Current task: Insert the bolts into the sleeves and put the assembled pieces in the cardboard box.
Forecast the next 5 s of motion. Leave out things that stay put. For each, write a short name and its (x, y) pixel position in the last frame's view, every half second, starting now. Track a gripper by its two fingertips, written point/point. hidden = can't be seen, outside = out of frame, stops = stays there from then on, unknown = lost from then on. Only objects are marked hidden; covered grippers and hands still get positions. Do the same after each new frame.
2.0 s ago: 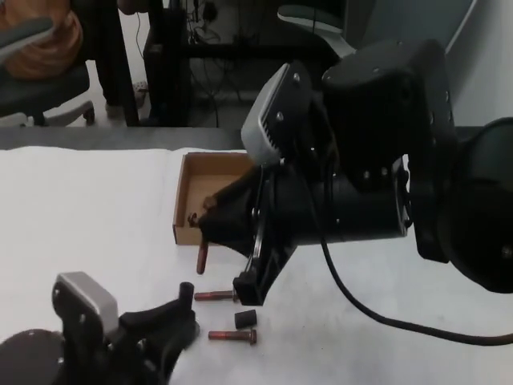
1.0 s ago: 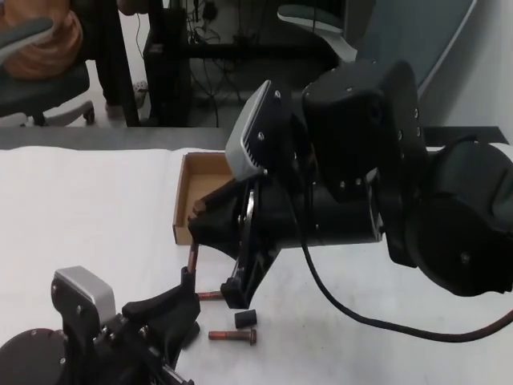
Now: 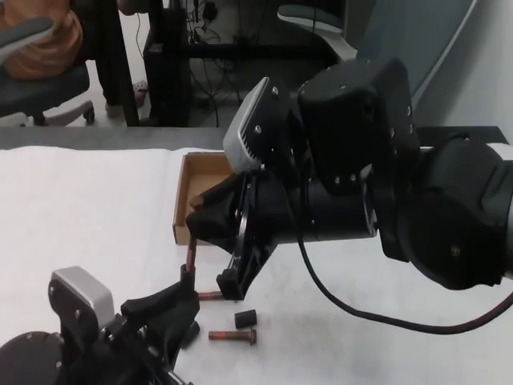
rusty bolt: (192, 235) (197, 242) (198, 262) (201, 230) (204, 175) (200, 169) (198, 186) (195, 202) (193, 212) (193, 212) hidden
black sleeve: (188, 280) (195, 269) (198, 264) (202, 223) (205, 166) (202, 161) (198, 179) (193, 196) (191, 206) (191, 206) hidden
black sleeve: (245, 318) (245, 318) (245, 318) (245, 318) (245, 318) (245, 318) (245, 318) (245, 318) (246, 303) (261, 268) (286, 266)
bolt with black sleeve: hidden (218, 204) (218, 204) (218, 204) (218, 204) (218, 204) (222, 205) (226, 207) (228, 208) hidden (228, 208)
left gripper: (183, 283)/(195, 295) (191, 271)/(203, 283) (193, 262)/(206, 276) (196, 222)/(208, 235) (200, 167)/(209, 178) (198, 159)/(205, 168) (171, 128)/(184, 145) (144, 97)/(163, 122) (135, 107)/(156, 137) (171, 192)/(185, 224) (213, 263)/(215, 292)
right gripper: (188, 221)/(200, 203) (190, 229)/(203, 211) (194, 255)/(207, 217) (219, 285)/(224, 250) (254, 315)/(249, 297) (273, 342)/(275, 301) (264, 337)/(264, 304) (255, 331)/(253, 308) (251, 312)/(248, 295) (263, 271)/(259, 257) (281, 244)/(275, 231)

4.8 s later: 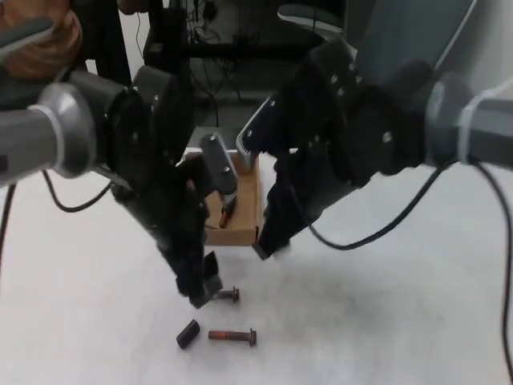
rusty bolt: (217, 295) (217, 295) (217, 295) (218, 293) (213, 248) (198, 202) (185, 187) (148, 139) (165, 167) (174, 190) (178, 208)
black sleeve: (280, 248) (295, 293) (311, 338) (311, 338) (310, 337) (308, 337) (307, 328) (303, 321) hidden hidden (207, 261)
left gripper: (211, 257)/(215, 287) (215, 272)/(216, 299) (220, 287)/(218, 311) (218, 287)/(220, 301) (212, 239)/(218, 252) (200, 184)/(207, 201) (189, 165)/(197, 183) (150, 113)/(161, 136) (167, 142)/(177, 160) (172, 168)/(185, 185) (172, 188)/(188, 204)
right gripper: (279, 246)/(273, 233) (285, 240)/(279, 227) (290, 233)/(285, 221) (298, 294)/(311, 292) (293, 327)/(314, 329) (296, 341)/(320, 340) (289, 332)/(334, 339) (289, 316)/(323, 329) (288, 286)/(307, 293) (247, 274)/(264, 268) (198, 269)/(214, 247)

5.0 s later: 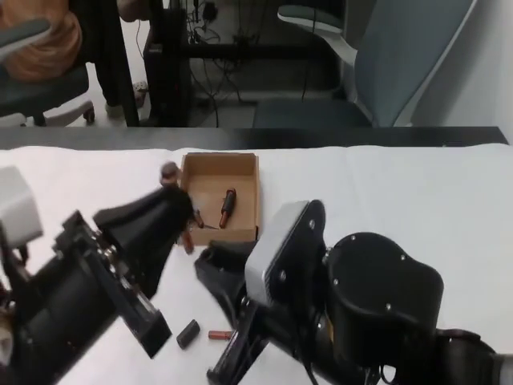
rusty bolt: (178, 208) (184, 209) (183, 205) (184, 209) (207, 228) (236, 202) (244, 163) (245, 191) (245, 213) stops
black sleeve: (207, 261) (195, 271) (201, 251) (192, 243) (209, 231) (235, 193) (243, 157) (244, 187) (245, 211) stops
left gripper: (172, 188)/(188, 204) (178, 187)/(194, 205) (176, 184)/(193, 201) (179, 187)/(196, 205) (169, 179)/(198, 204) (151, 192)/(182, 224) (154, 277)/(167, 295) (158, 309)/(180, 330) (164, 333)/(193, 355) (178, 327)/(203, 345) (179, 324)/(200, 337)
right gripper: (198, 269)/(214, 247) (184, 278)/(200, 255) (188, 255)/(206, 232) (182, 254)/(200, 228) (200, 240)/(219, 219) (228, 195)/(243, 181) (236, 160)/(251, 150) (229, 190)/(257, 180) (229, 205)/(266, 196) (254, 168)/(291, 157) (275, 168)/(320, 157)

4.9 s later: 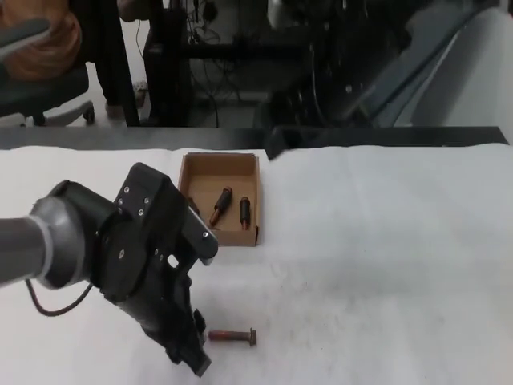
rusty bolt: (233, 336) (233, 336) (233, 336) (233, 336) (233, 336) (233, 336) (233, 336) (240, 361) hidden hidden hidden
black sleeve: hidden (198, 332) hidden hidden hidden hidden hidden hidden hidden hidden (136, 185)
left gripper: (178, 323)/(200, 337) (185, 325)/(202, 338) (186, 320)/(201, 332) (183, 320)/(197, 331) (179, 329)/(191, 338) (197, 322)/(208, 332) (198, 326)/(209, 335) (214, 352)/(226, 362) (235, 383)/(247, 383) (207, 340)/(220, 350) (131, 185)/(145, 200)
right gripper: (274, 152)/(319, 138) (277, 229)/(324, 232) (253, 286)/(300, 289) (235, 288)/(285, 291) (231, 272)/(285, 278) (176, 213)/(228, 245) (172, 218)/(225, 246) (172, 214)/(225, 243) (167, 203)/(221, 233) (297, 205)/(325, 217) (356, 261)/(389, 276)

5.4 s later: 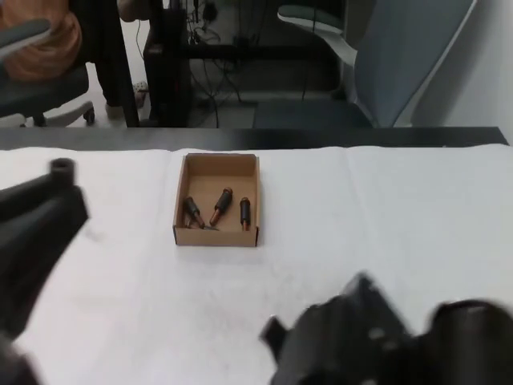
rusty bolt: hidden hidden hidden hidden (266, 326) (250, 293) (231, 252) (218, 228) (216, 230) (218, 249) (212, 265)
black sleeve: (63, 180) (42, 183) (22, 187) (22, 195) (44, 225) (104, 255) (173, 286) (214, 293) (213, 268) (214, 261) (212, 257)
left gripper: (59, 176)/(81, 204) (41, 188)/(65, 211) (24, 199)/(48, 219) (25, 205)/(48, 226) (43, 227)/(65, 251) (100, 255)/(120, 278) (167, 285)/(185, 305) (207, 290)/(224, 307) (206, 261)/(222, 278) (206, 255)/(222, 271) (204, 248)/(223, 263)
right gripper: (281, 383)/(318, 383) outside outside outside (262, 311)/(277, 318) (243, 278)/(260, 278) (219, 237)/(238, 227) (204, 213)/(224, 198) (202, 215)/(223, 200) (207, 236)/(228, 221) (200, 213)/(255, 192)

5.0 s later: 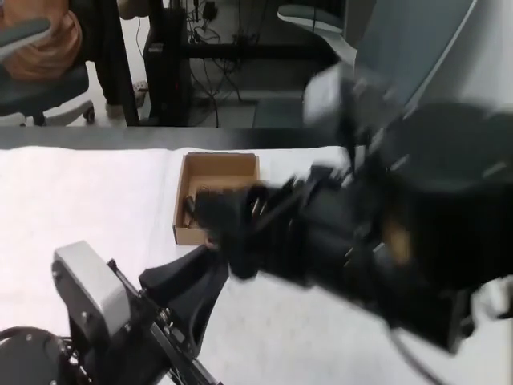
rusty bolt: (212, 265) (202, 189) (201, 200) (204, 215) (205, 209) stops
black sleeve: (212, 257) (201, 180) (201, 193) hidden hidden hidden (205, 203) stops
left gripper: (204, 248)/(223, 263) (195, 176)/(207, 188) (196, 190)/(207, 197) (197, 210)/(213, 213) (194, 205)/(217, 208) (154, 153)/(182, 161) (59, 113)/(78, 124) (10, 192)/(16, 195) (36, 256)/(48, 261) (67, 317)/(76, 322) (71, 305)/(79, 310)
right gripper: (200, 213)/(255, 192) (278, 264)/(333, 222) (332, 292)/(378, 250) (340, 313)/(379, 275) (339, 343)/(376, 309) (403, 315)/(432, 292) (483, 249)/(501, 238) (481, 278)/(492, 272) (496, 307)/(506, 303) (483, 323)/(493, 320) (480, 305)/(488, 298)

